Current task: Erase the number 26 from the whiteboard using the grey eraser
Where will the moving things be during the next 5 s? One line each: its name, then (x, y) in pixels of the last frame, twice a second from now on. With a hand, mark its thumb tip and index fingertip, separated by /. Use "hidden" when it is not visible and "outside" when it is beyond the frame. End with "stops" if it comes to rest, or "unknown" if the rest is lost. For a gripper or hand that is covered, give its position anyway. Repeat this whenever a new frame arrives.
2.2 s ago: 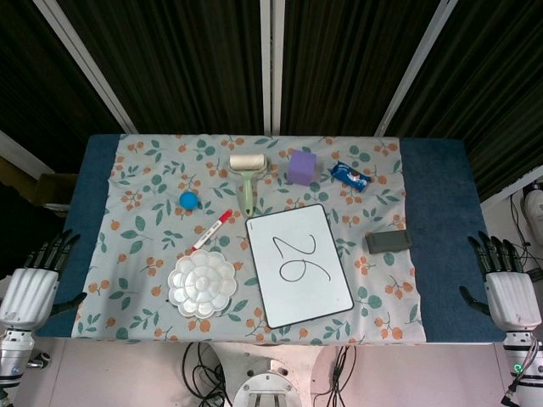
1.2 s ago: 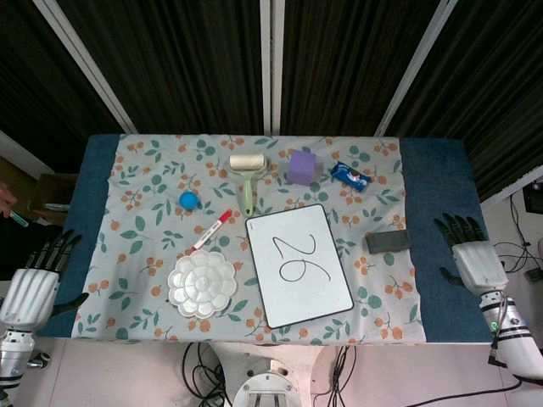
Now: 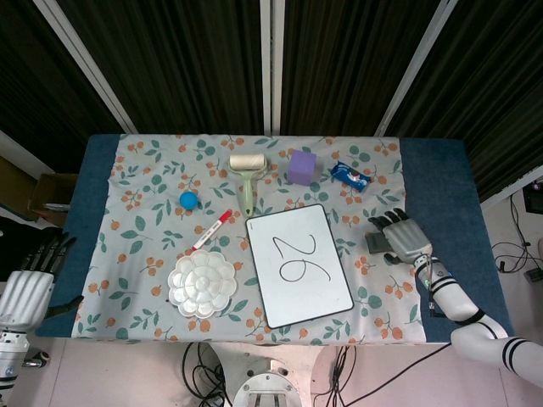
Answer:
grey eraser: (389, 242) (389, 242) (389, 242) (389, 240) (371, 255) (343, 284) (337, 286) (325, 270) (311, 244) (306, 227) (303, 245)
left robot hand: (82, 297)/(76, 237) (84, 297)/(78, 238) (84, 297)/(78, 239) (83, 298)/(77, 239) (82, 298)/(75, 239) (80, 298)/(72, 240) (77, 299)/(69, 240) (74, 298)/(66, 240) (69, 298)/(59, 241) stops
right robot hand: (384, 254)/(368, 220) (386, 254)/(374, 228) (387, 254)/(377, 231) (386, 252)/(377, 230) (370, 267)/(358, 246) (344, 296)/(326, 276) (339, 298)/(319, 278) (326, 282)/(307, 262) (311, 256)/(294, 235) (306, 239)/(291, 218) (304, 257)/(287, 237)

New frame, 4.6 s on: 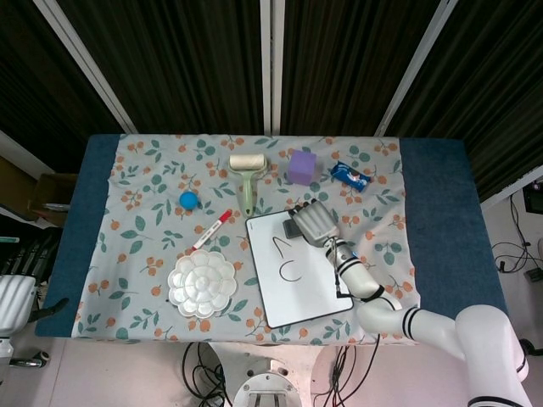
grey eraser: (305, 225) (303, 250) (300, 262) (294, 263) (283, 231) (278, 245) (309, 280) (325, 281) (319, 253) (311, 250) (333, 293)
left robot hand: (68, 298)/(58, 241) (70, 299)/(59, 242) (68, 299)/(58, 241) (66, 298)/(56, 240) (62, 299)/(52, 240) (65, 299)/(56, 239) (73, 297)/(65, 239) (75, 298)/(68, 239) (73, 298)/(65, 239) (73, 298)/(65, 240) (79, 298)/(73, 239)
right robot hand: (305, 237)/(290, 215) (304, 262)/(286, 242) (301, 274)/(281, 255) (295, 275)/(274, 256) (282, 243)/(265, 222) (279, 257)/(260, 236) (309, 292)/(288, 271) (325, 293)/(305, 272) (317, 265)/(302, 244) (310, 261)/(294, 240) (333, 304)/(314, 284)

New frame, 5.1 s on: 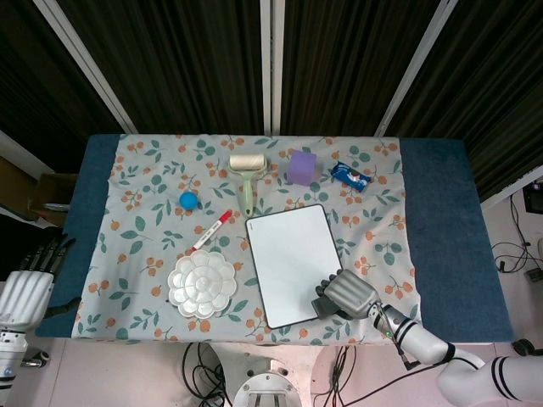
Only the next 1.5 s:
grey eraser: (337, 301) (368, 250) (381, 240) (381, 241)
right robot hand: (338, 313)/(317, 293) (366, 261)/(353, 239) (378, 252)/(367, 229) (407, 258)/(398, 209)

